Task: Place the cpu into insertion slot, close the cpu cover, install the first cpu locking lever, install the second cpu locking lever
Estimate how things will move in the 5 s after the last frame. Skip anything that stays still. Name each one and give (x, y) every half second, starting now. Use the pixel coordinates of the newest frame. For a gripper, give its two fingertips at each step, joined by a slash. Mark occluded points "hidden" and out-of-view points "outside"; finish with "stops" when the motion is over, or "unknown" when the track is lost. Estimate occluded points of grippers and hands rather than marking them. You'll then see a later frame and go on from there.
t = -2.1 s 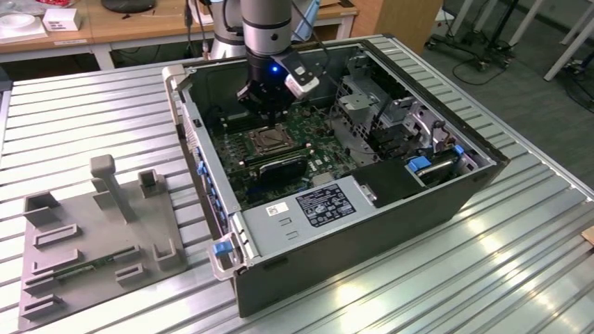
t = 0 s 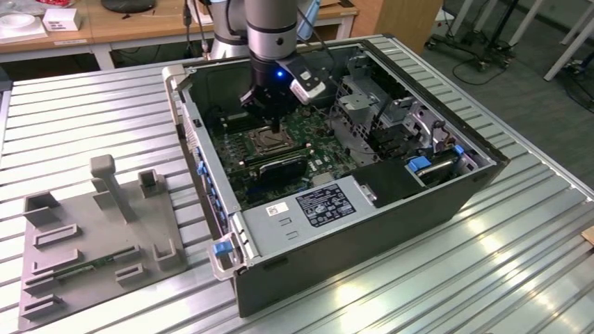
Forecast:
gripper: (276, 133)/(276, 133) (278, 136)/(277, 136) (279, 137)/(278, 137) (279, 138)/(279, 138) (279, 138)/(279, 138) (279, 139)/(279, 139) (278, 140)/(278, 140) (276, 141)/(276, 141) stops

